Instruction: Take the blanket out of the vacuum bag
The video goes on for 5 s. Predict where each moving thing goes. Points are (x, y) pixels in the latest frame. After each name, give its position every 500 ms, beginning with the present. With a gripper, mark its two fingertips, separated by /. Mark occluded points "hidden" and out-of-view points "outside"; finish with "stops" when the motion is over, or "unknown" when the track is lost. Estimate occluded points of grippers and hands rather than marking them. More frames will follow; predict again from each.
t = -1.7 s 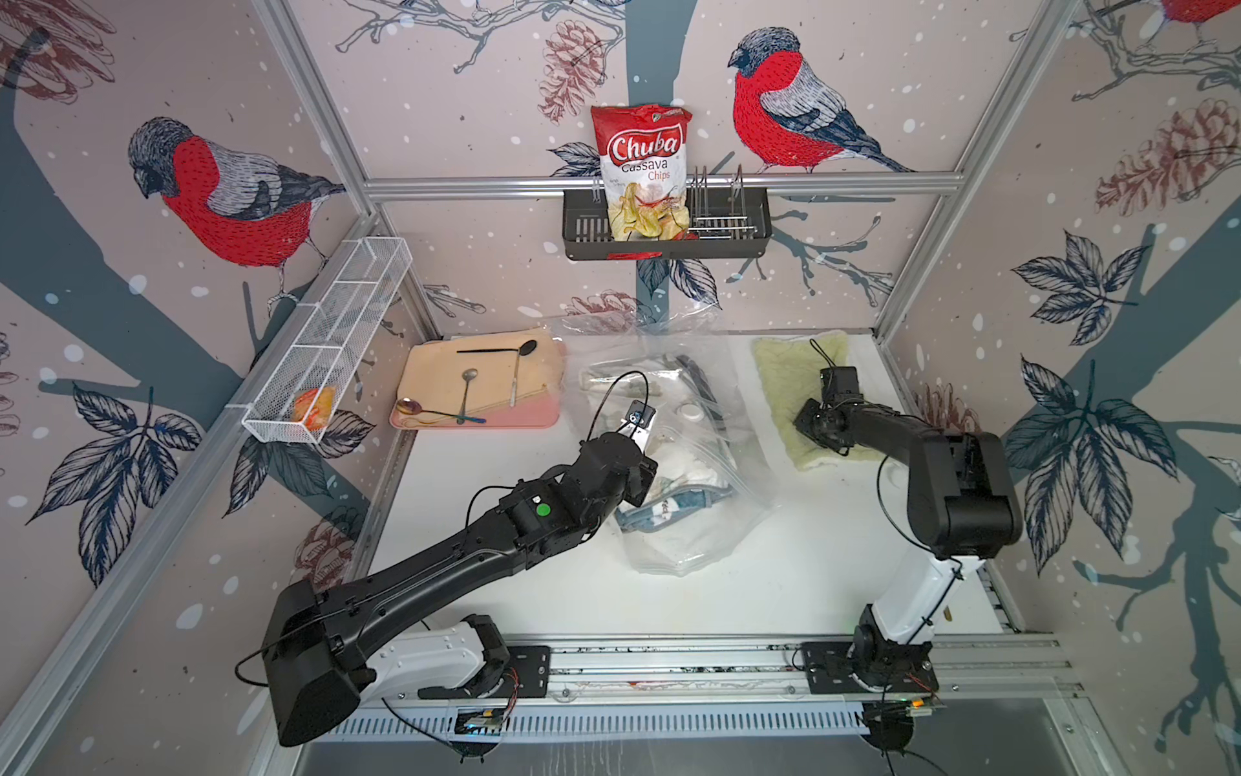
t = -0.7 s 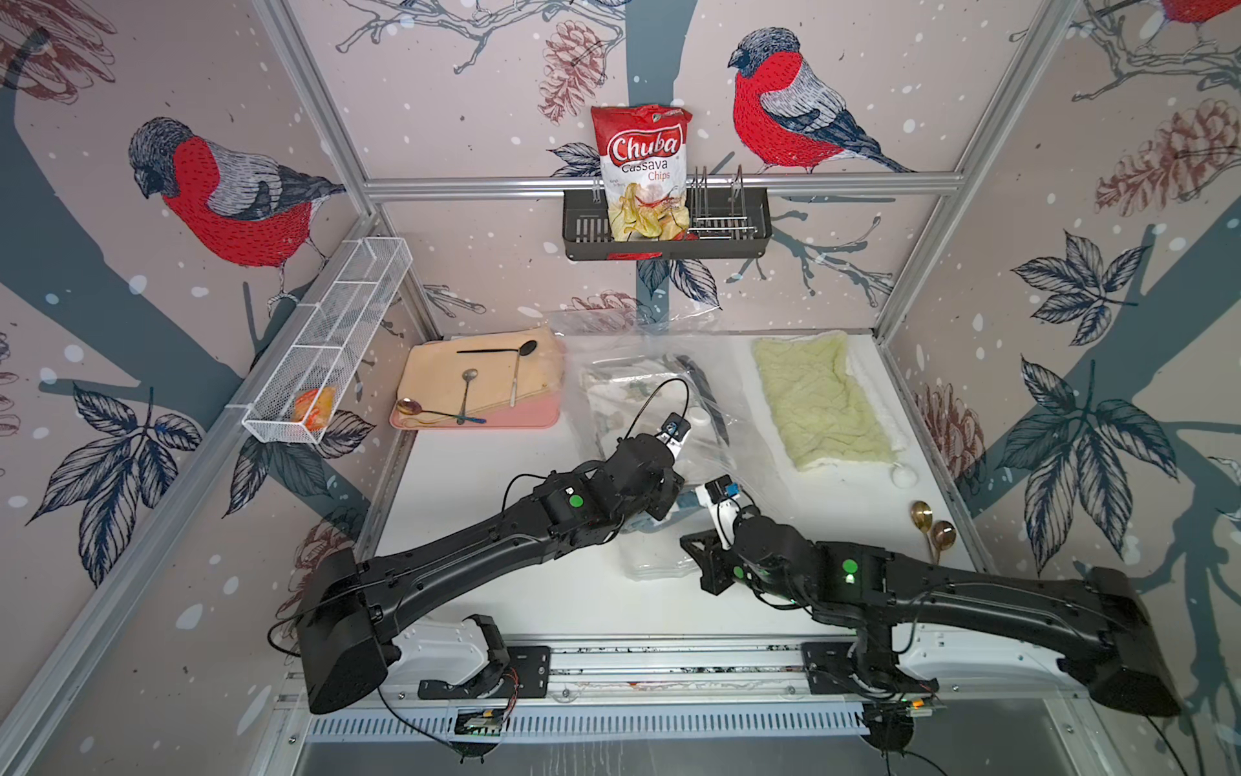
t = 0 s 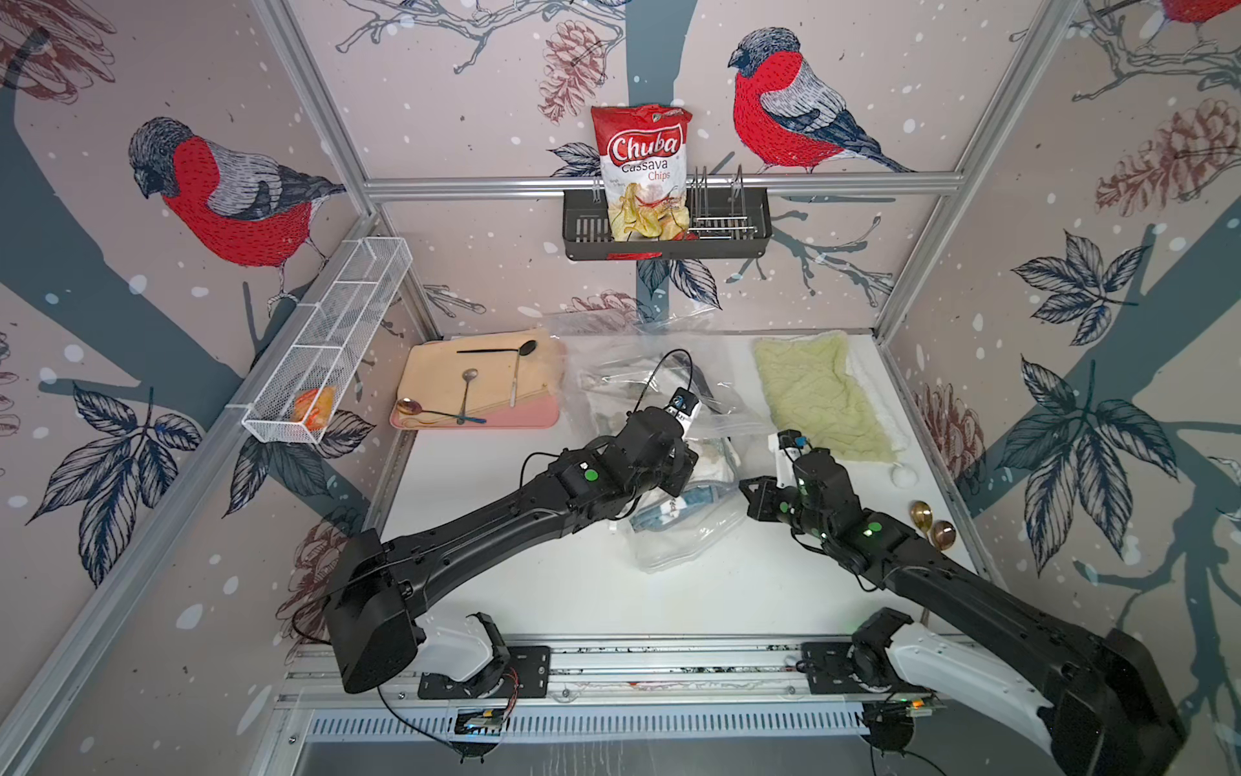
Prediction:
robot's left gripper: (684, 446)/(685, 447) (676, 460)/(692, 472) (674, 482)/(676, 484) stops
robot's right gripper: (739, 485)/(740, 485) (738, 481)/(742, 481) (706, 516)/(712, 519) (675, 524)/(676, 525) (661, 527)/(662, 528) (681, 483)/(690, 491) (683, 480)/(691, 490) (675, 472)/(681, 480) (670, 459)/(672, 462) (672, 477)/(680, 488) (655, 456)/(658, 461)

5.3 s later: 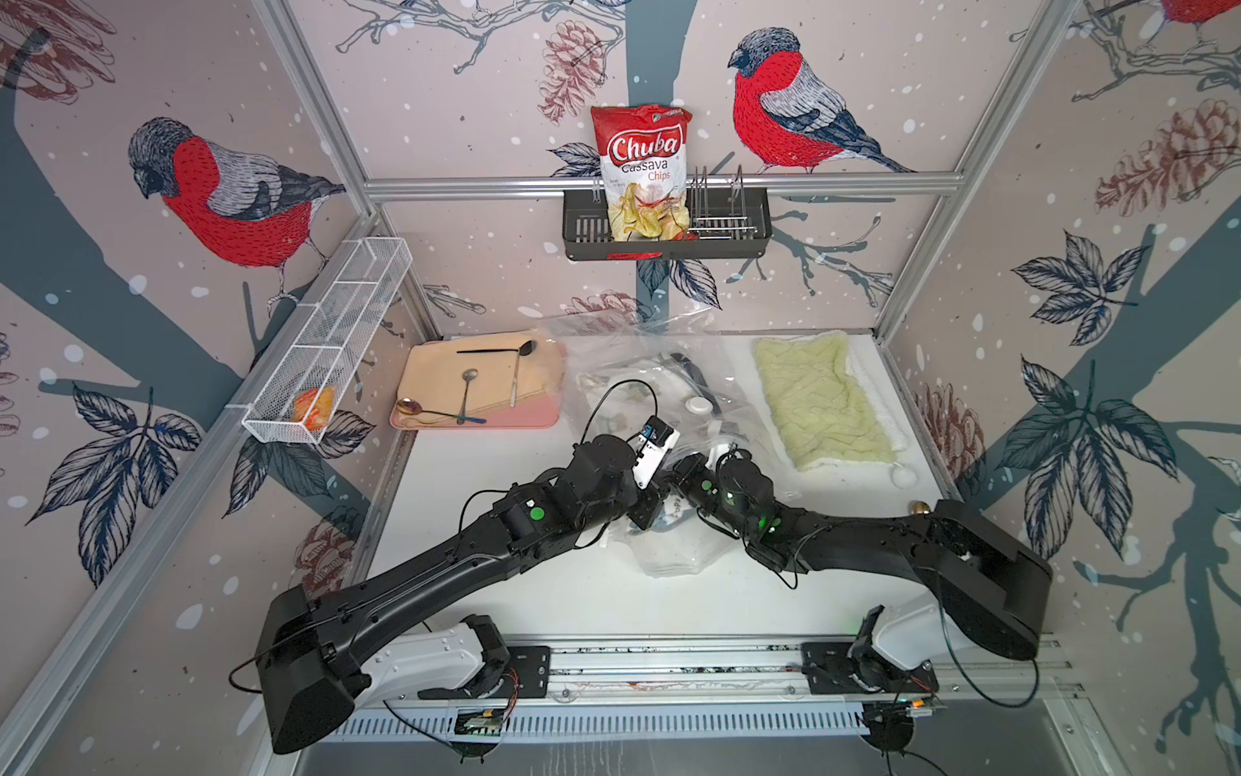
white patterned blanket: (659, 429) (659, 429) (659, 429) (656, 429) (660, 438) (676, 468) (697, 493) (714, 456) (764, 375) (814, 366) (852, 391)
robot's left gripper: (671, 475)/(672, 476) (670, 474)/(672, 476) (670, 474)/(671, 475) (667, 469)/(669, 470) (666, 468)/(667, 469) (665, 466)/(666, 467) (660, 461)/(660, 462) (653, 455)/(653, 455) stops
robot's right gripper: (654, 449)/(657, 453) (662, 463)/(671, 475) (654, 448)/(661, 458) (646, 438)/(647, 439) (655, 456)/(656, 457) (664, 472)/(665, 473) (674, 482)/(675, 482) (714, 407)/(715, 407) (769, 303)/(770, 304) (842, 287)/(843, 288) (875, 356)/(876, 357)

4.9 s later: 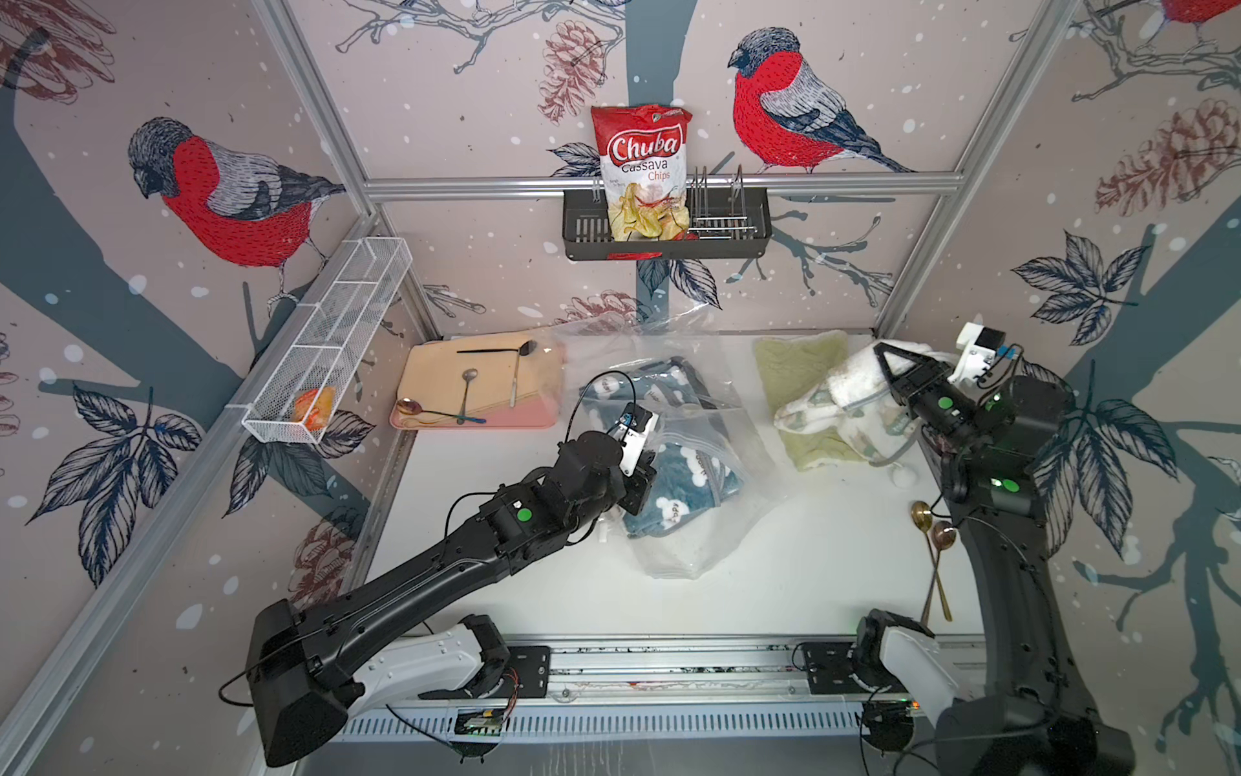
white patterned blanket: (853, 400) (845, 355) (824, 394) (826, 379) (829, 396) (830, 405) stops
robot's right gripper: (878, 345)/(878, 346) (858, 297)/(859, 298) (832, 417)/(832, 418) (845, 371)/(846, 372) (853, 452)/(867, 482) (828, 451)/(829, 452) (791, 423)/(823, 432) (798, 443)/(832, 447) (824, 428)/(825, 429) (798, 424)/(823, 431) (818, 405)/(829, 411)

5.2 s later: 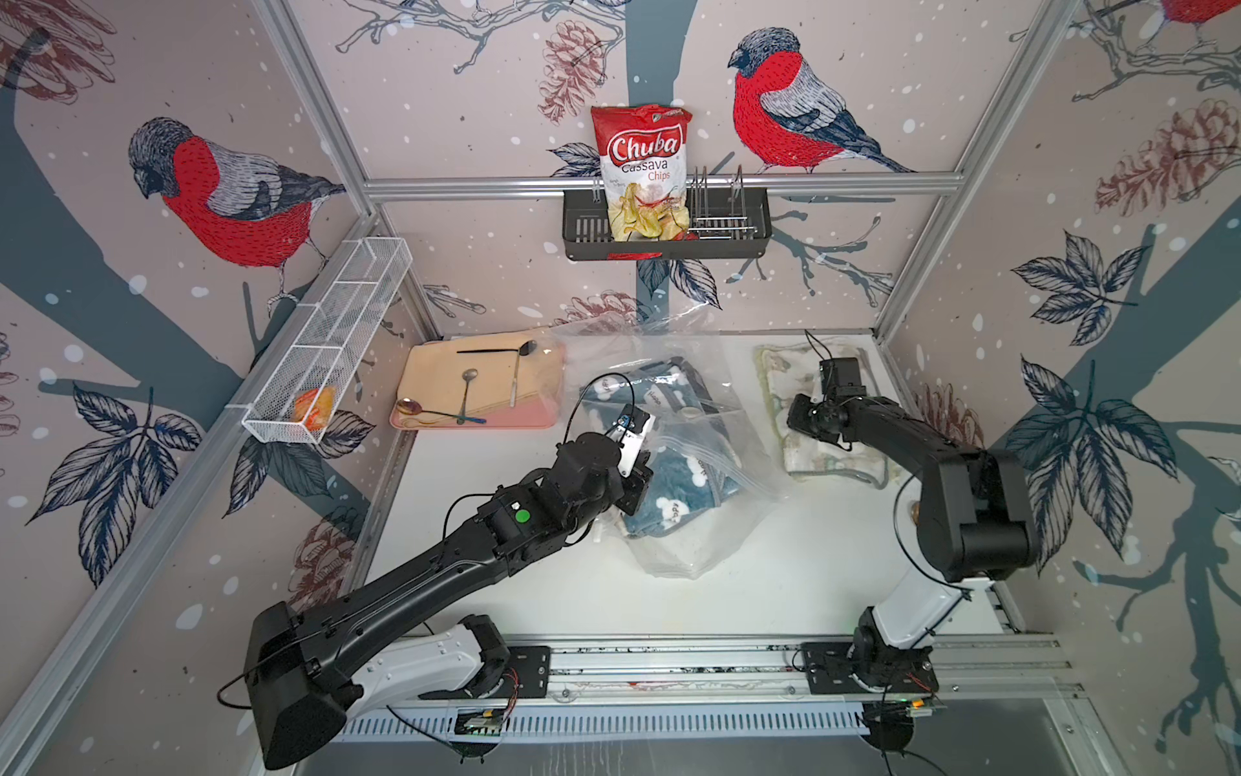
robot's right gripper: (792, 417)/(799, 420) (769, 365)/(800, 376) (778, 363)/(786, 366) (773, 347)/(789, 352) (769, 365)/(772, 365) (795, 346)/(795, 346) (778, 340)/(778, 340) (788, 330)/(818, 342) (893, 451)/(915, 482) (866, 452)/(882, 475) (879, 443)/(879, 444)

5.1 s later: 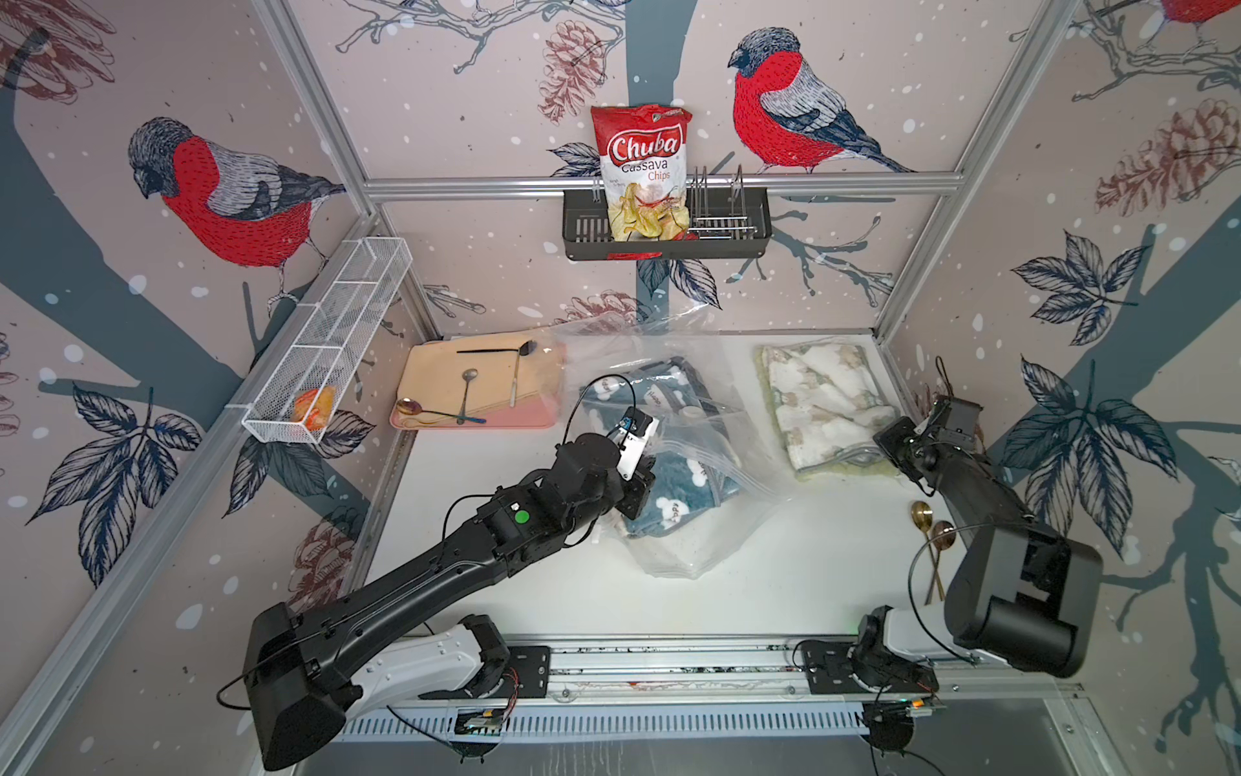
robot's left gripper: (652, 460)/(653, 460) (653, 460)/(654, 461) (654, 461)/(654, 462) (660, 468)/(674, 480) (680, 477)/(681, 477) (698, 456)/(698, 456) (702, 438)/(703, 439) (697, 436)/(698, 437) (697, 437)/(697, 438) (702, 442)/(708, 445) (710, 451)/(711, 451)
robot's right gripper: (882, 440)/(883, 441) (881, 445)/(898, 464) (853, 421)/(870, 435) (762, 454)/(770, 456) (734, 507)/(739, 507) (704, 536)/(714, 532) (722, 512)/(736, 512) (732, 484)/(747, 490) (712, 470)/(727, 478) (727, 482)/(744, 498) (738, 500)/(751, 516)

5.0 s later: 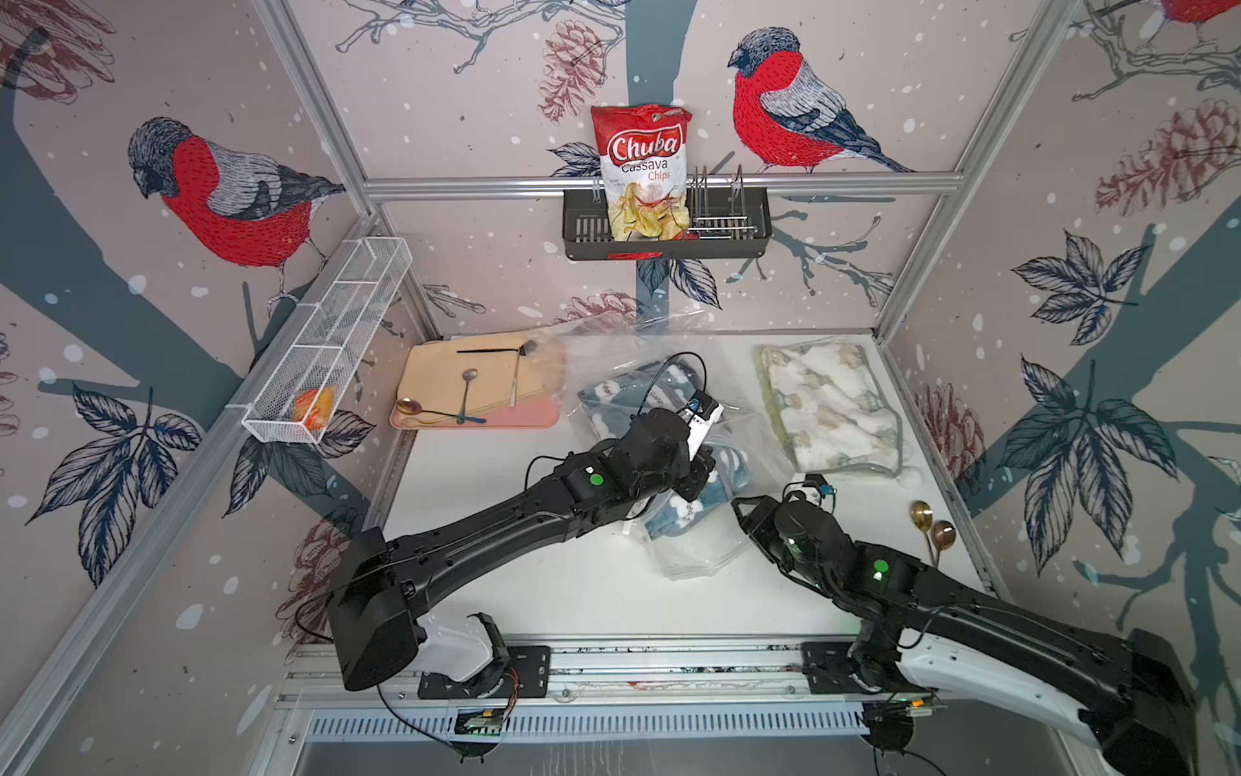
robot's right gripper: (735, 501)/(748, 517) (729, 506)/(741, 525) (713, 498)/(726, 521) (695, 494)/(703, 508) (690, 479)/(693, 484) (694, 493)/(709, 516) (690, 491)/(700, 507) (690, 477)/(694, 483) (689, 486)/(704, 508) (681, 481)/(688, 492) (682, 464)/(688, 472)

